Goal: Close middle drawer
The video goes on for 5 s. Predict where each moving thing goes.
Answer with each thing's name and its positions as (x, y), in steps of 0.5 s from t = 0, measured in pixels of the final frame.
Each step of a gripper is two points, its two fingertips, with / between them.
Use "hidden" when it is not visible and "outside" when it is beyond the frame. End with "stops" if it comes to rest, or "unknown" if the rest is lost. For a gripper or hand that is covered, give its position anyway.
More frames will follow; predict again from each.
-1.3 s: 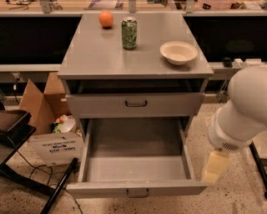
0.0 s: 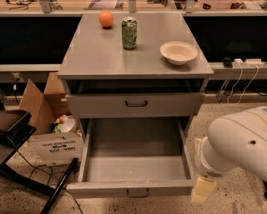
robot gripper: (196, 140)/(195, 201) (192, 166)/(190, 212) (186, 181)/(184, 212) (182, 193)/(179, 212) (181, 197)/(178, 212) (179, 200)/(175, 212) (174, 204)/(170, 212) (169, 204)/(165, 212) (171, 195)/(168, 202) (171, 192)/(169, 197) (171, 191)/(170, 196)

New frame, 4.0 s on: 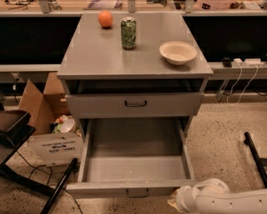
gray drawer with black handle: (136, 158) (136, 156) (136, 155) (136, 152) (136, 149) (136, 145) (136, 142) (135, 138) (135, 135) (135, 133) (135, 133)
robot gripper: (171, 195)/(168, 202) (171, 192)/(169, 197) (171, 191)/(170, 196) (169, 187)/(167, 192) (168, 184)/(166, 189) (167, 180)/(164, 185) (164, 173)/(162, 178) (161, 168)/(160, 173) (161, 164)/(160, 169) (161, 161)/(159, 166) (161, 161)/(159, 166)

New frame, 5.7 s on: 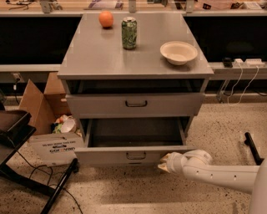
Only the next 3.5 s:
gray drawer with black handle: (136, 132) (135, 128) (135, 124) (135, 123) (135, 122) (135, 120) stops
robot gripper: (161, 160)/(158, 166) (164, 153)/(157, 172) (166, 146)/(157, 177) (160, 150)/(156, 163) (156, 148)/(156, 151) (157, 143)/(156, 147) stops

